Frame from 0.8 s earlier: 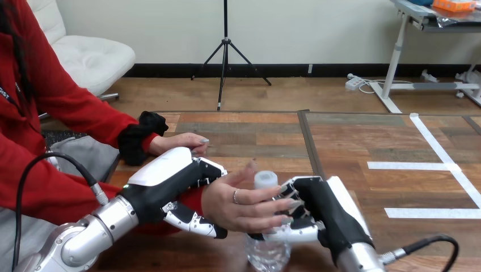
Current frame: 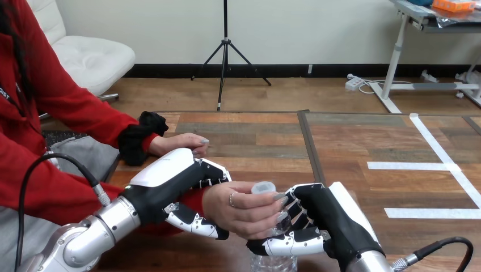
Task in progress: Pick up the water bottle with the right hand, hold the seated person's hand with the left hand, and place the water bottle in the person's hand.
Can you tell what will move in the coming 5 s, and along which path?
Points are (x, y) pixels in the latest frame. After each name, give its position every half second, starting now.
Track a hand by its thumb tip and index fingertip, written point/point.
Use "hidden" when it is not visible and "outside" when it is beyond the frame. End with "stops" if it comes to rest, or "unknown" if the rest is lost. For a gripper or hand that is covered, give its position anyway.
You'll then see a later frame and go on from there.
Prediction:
clear plastic water bottle: (270, 237) (270, 236) (270, 234) (269, 229) (267, 221) (267, 213) (267, 207) (268, 200) (269, 197) (271, 195) (273, 193)
left robot hand: (227, 235)/(231, 182) (228, 236)/(232, 183) (230, 235)/(235, 182) (231, 231)/(236, 178) (233, 226)/(237, 171) (236, 221)/(239, 164) (240, 216)/(241, 158) (244, 211)/(245, 145) (249, 210)/(249, 143) (251, 210)/(255, 135) (253, 211)/(260, 125)
right robot hand: (248, 245)/(277, 204) (248, 246)/(275, 203) (248, 244)/(275, 201) (247, 240)/(273, 196) (245, 232)/(271, 187) (246, 224)/(270, 178) (248, 216)/(271, 171) (246, 200)/(273, 156) (252, 179)/(276, 144) (263, 179)/(284, 147) (273, 183)/(293, 154)
person's hand with ring: (259, 185)/(285, 195) (256, 186)/(281, 193) (253, 185)/(279, 191) (250, 181)/(277, 186) (247, 173)/(273, 177) (244, 165)/(270, 169) (243, 159)/(269, 160) (242, 148)/(266, 141) (242, 144)/(268, 139) (244, 142)/(270, 137) (246, 141)/(273, 135)

